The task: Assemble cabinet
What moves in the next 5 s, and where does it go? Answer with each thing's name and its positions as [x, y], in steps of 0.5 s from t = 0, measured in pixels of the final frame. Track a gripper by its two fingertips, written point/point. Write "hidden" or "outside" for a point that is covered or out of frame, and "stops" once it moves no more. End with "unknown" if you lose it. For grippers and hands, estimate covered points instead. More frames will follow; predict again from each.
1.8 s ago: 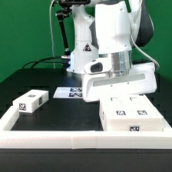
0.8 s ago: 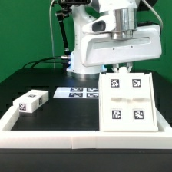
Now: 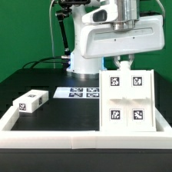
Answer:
white cabinet body with two doors: [127, 102] [129, 104] [133, 106] stops
gripper: [123, 74]/[123, 74] [123, 73]/[123, 73] [126, 71]/[126, 71] [112, 80]/[127, 78] [69, 83]/[97, 80] [70, 83]/[99, 82] [46, 86]/[72, 87] [32, 84]/[59, 86] [22, 86]/[49, 87] [15, 91]/[41, 92] [17, 98]/[42, 100]

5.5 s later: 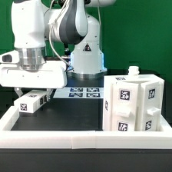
white rectangular cabinet top: [32, 101] [55, 96] [75, 85] [91, 67] [96, 59] [105, 57] [118, 56] [128, 60] [133, 63] [135, 65] [136, 67]
gripper: [20, 100]/[45, 102] [32, 101]/[50, 102] [66, 88]/[85, 89] [82, 65]/[104, 64] [85, 61]/[107, 59] [97, 56]/[121, 54] [104, 57]/[129, 55] [114, 62]/[139, 60] [121, 64]/[146, 62] [121, 68]/[146, 66] [121, 68]/[146, 67]

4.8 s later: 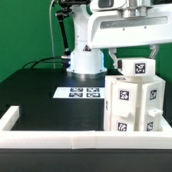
gripper: [121, 69]/[146, 67] [121, 68]/[147, 67] [123, 68]/[149, 67] [128, 68]/[149, 67] [131, 68]/[148, 68] [135, 68]/[143, 68] [140, 67]/[139, 69] [142, 67]/[135, 70] [147, 60]/[139, 63] [147, 54]/[142, 55] [138, 55]/[154, 52]

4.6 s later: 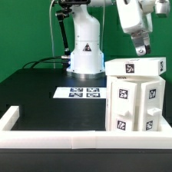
gripper: [146, 54]/[143, 55] [137, 54]/[154, 51] [129, 55]/[161, 50] [126, 56]/[164, 50] [125, 59]/[156, 53] [128, 62]/[149, 56] [129, 71]/[145, 65] [129, 71]/[142, 66] [124, 71]/[146, 67] [123, 70]/[149, 68] [124, 70]/[149, 69]

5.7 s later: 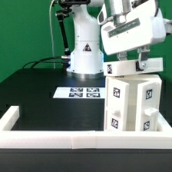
white cabinet body with two doors: [132, 105] [130, 104] [129, 104] stops
gripper: [128, 71]/[140, 70] [134, 71]/[136, 71] [137, 70]/[133, 72] [138, 65]/[134, 66] [139, 60]/[137, 59] [134, 58]/[149, 55] [132, 56]/[154, 50] [124, 58]/[158, 49] [123, 58]/[159, 51] [121, 60]/[149, 54] [125, 63]/[140, 59]

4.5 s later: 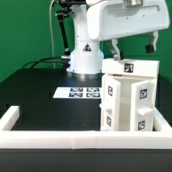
white cabinet body with two doors: [128, 104] [128, 104] [128, 104] [128, 104] [127, 105] [128, 105] [132, 104] [131, 104] [132, 104] [133, 104] [134, 104]
white rectangular cabinet top: [131, 67] [131, 67] [131, 67] [131, 68] [131, 68] [131, 68] [132, 68] [131, 67] [133, 66] [136, 66] [135, 67]
gripper: [121, 60]/[149, 54] [125, 63]/[140, 59] [123, 69]/[135, 64] [123, 69]/[133, 65] [120, 69]/[136, 66] [116, 68]/[140, 66] [119, 68]/[145, 66] [120, 68]/[144, 66] [127, 67]/[146, 66] [133, 67]/[142, 66] [136, 67]/[138, 67]

